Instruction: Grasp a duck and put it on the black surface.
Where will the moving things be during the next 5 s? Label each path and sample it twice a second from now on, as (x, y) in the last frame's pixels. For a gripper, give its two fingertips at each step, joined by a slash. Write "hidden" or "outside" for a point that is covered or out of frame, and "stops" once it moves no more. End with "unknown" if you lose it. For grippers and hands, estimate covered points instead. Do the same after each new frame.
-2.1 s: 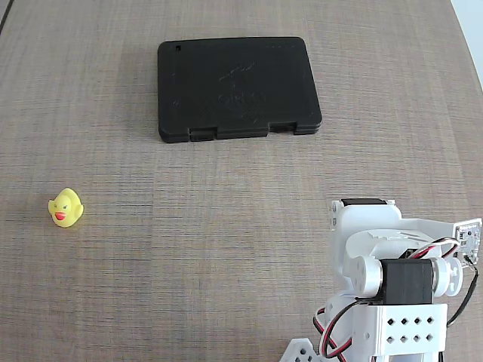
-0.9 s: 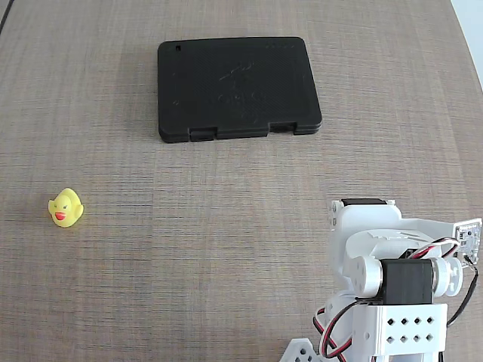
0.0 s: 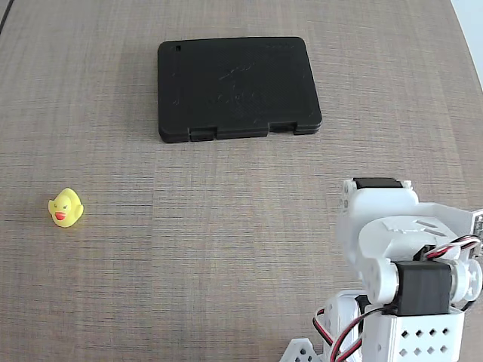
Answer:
yellow rubber duck: (66, 207) (66, 207) (66, 207) (66, 207) (66, 207) (65, 207) (65, 206) (91, 162) (124, 107) (156, 53) (191, 62)
gripper: (349, 199)/(349, 198) (259, 73)/(259, 72) (102, 188)/(101, 187) (85, 211)/(63, 196) (65, 224)/(36, 207) (64, 227)/(36, 210) (79, 209)/(56, 193) (77, 207)/(72, 204) (86, 206)/(81, 203) (165, 53)/(161, 46) (225, 46)/(222, 40)

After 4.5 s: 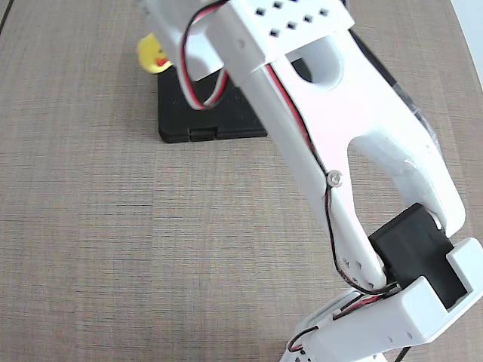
yellow rubber duck: (156, 53) (191, 62) (226, 71) (234, 71) stops
gripper: (165, 53)/(161, 46) (225, 46)/(222, 40) (238, 75)/(236, 69) (253, 75)/(251, 68) (253, 75)/(246, 51) (335, 5)/outside (361, 171)/(362, 138) (356, 201)/(356, 199) (347, 215)/(347, 214) (347, 220)/(347, 219) (336, 219)/(336, 219)

